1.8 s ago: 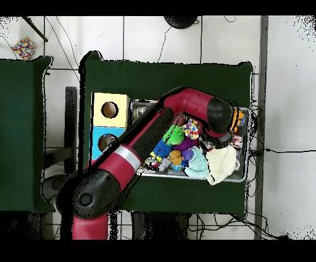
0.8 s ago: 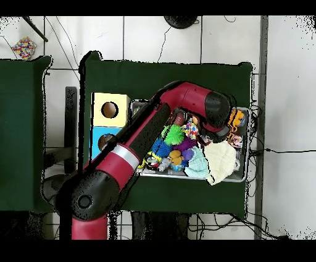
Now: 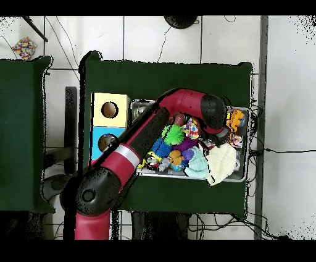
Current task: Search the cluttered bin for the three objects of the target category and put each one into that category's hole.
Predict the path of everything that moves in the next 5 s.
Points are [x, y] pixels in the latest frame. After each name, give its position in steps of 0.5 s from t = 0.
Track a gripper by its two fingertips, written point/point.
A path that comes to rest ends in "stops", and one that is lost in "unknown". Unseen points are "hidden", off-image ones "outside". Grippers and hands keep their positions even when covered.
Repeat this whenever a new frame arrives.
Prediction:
cream cloth: [220, 161] [220, 161] [219, 160] [218, 158] [216, 155] [210, 148] [190, 131] [162, 109] [152, 103] [153, 107] [154, 108]
gripper: [210, 152]/[217, 146] [210, 152]/[217, 146] [214, 146]/[214, 146] [212, 144]/[212, 144] [209, 138]/[209, 138] [205, 124]/[205, 124] [185, 107]/[185, 107] [166, 91]/[166, 91] [157, 92]/[157, 92] [161, 110]/[161, 110] [157, 123]/[161, 121]

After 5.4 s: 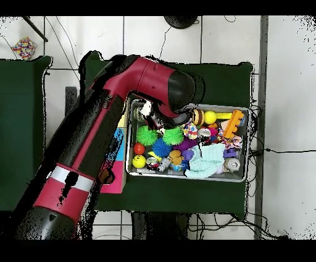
gripper: [155, 127]/[163, 121] [173, 133]/[182, 127] [186, 138]/[195, 132] [194, 144]/[203, 139] [202, 144]/[211, 139] [207, 139]/[216, 134] [207, 140]/[216, 135] [206, 143]/[215, 138] [205, 147]/[213, 142] [204, 150]/[213, 146] [205, 153]/[213, 149]

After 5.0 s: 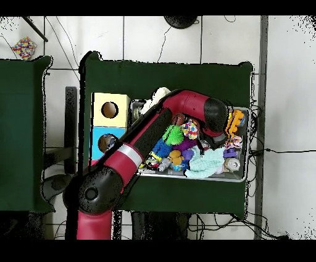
light blue cloth: [205, 161] [206, 162] [205, 162] [205, 162] [205, 162] [204, 162] [202, 161] [198, 160] [189, 157] [176, 147] [165, 139]
gripper: [205, 153]/[213, 148] [208, 154]/[216, 150] [206, 153]/[214, 149] [206, 153]/[212, 150] [208, 152]/[208, 152] [207, 151]/[207, 151] [203, 146]/[203, 146] [196, 146]/[196, 146] [186, 143]/[186, 143] [173, 132]/[173, 132] [166, 126]/[166, 126]

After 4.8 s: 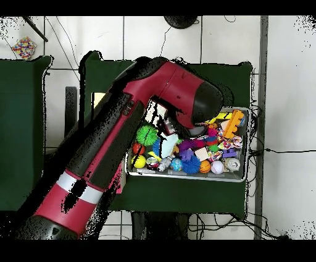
light blue cloth: [168, 141] [162, 136] [158, 129] [157, 125] [158, 124] [159, 122] [161, 121] [162, 120] hidden hidden hidden
gripper: [168, 128]/[168, 128] [164, 125]/[164, 125] [161, 124]/[161, 124] [160, 122]/[160, 122] [155, 124]/[165, 119] [155, 124]/[165, 119] [166, 124]/[175, 119] [187, 122]/[197, 117] [203, 119]/[214, 115] [212, 110]/[223, 106] [217, 104]/[227, 100]

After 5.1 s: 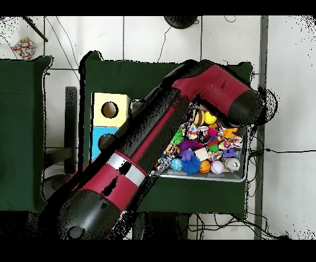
gripper: [217, 103]/[228, 99] [217, 101]/[227, 97] [220, 102]/[230, 97] [221, 107]/[231, 103] [221, 110]/[230, 105] [224, 116]/[232, 110] [225, 122]/[234, 116] [224, 124]/[232, 118] [231, 127]/[239, 121] [235, 128]/[243, 122] [230, 128]/[238, 123]

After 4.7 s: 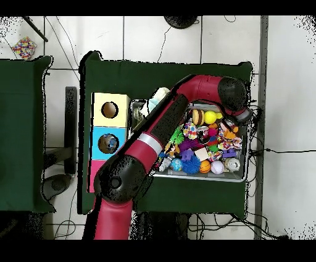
gripper: [234, 128]/[242, 122] [226, 127]/[234, 122] [224, 128]/[232, 123] [227, 129]/[235, 124] [228, 129]/[236, 123] [220, 128]/[228, 123] [226, 129]/[235, 125] [231, 131]/[240, 128] [230, 131]/[240, 129] [230, 131]/[240, 129] [218, 130]/[227, 128]

